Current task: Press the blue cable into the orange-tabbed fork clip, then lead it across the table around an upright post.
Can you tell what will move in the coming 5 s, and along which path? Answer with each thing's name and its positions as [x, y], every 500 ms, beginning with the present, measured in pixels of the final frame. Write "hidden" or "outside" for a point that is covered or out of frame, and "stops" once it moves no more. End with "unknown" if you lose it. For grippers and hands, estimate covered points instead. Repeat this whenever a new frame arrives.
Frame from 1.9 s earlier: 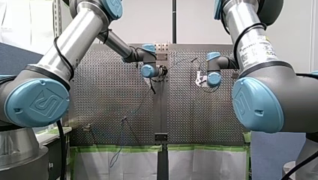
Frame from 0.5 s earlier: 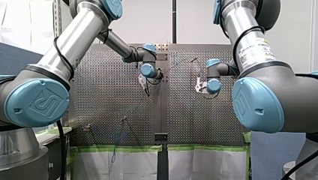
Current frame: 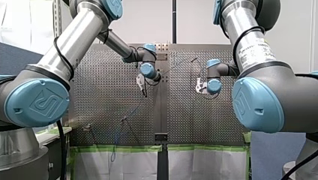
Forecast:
blue cable: [139, 107] [139, 106] [140, 104] [141, 103] [142, 104] [143, 105] [144, 105] [147, 103] [150, 101] [153, 98] [156, 96]
robot's left gripper: [158, 77] [151, 85] [143, 91] [136, 99] [135, 114] [133, 117] stops
robot's right gripper: [212, 90] [212, 90] [212, 90] [212, 90] [212, 90] [213, 91] [214, 91] [215, 97] [218, 103] [223, 111] [227, 117]

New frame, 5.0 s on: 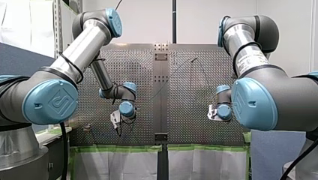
blue cable: [156, 96] [156, 95] [157, 94] [157, 93] [158, 93] [158, 93] [158, 92] stops
robot's right gripper: [227, 117] [228, 120] [230, 124] [231, 128] [231, 128] [230, 128] [230, 132] [230, 135] [230, 138] [231, 142] [231, 142]

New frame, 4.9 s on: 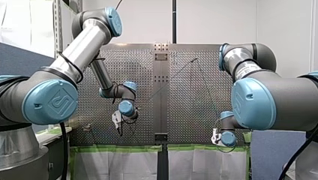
robot's left gripper: [135, 115] [140, 107] [146, 102] [150, 93] [164, 87] [173, 79] [178, 70] [183, 59] [184, 49] [186, 40] [188, 45]

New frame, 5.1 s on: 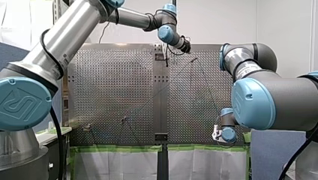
robot's left gripper: [189, 48] [190, 56] [192, 53] [190, 54] [187, 54] [187, 54] [187, 55] [182, 53] [168, 46] [158, 39] [154, 30]

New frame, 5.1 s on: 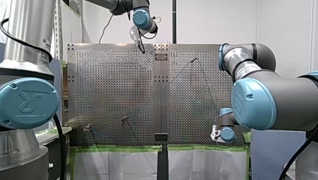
robot's left gripper: [154, 28] [154, 27] [155, 35] [154, 43] [152, 50] [150, 61] [146, 73] [144, 92] [138, 110] [135, 113] [135, 114]

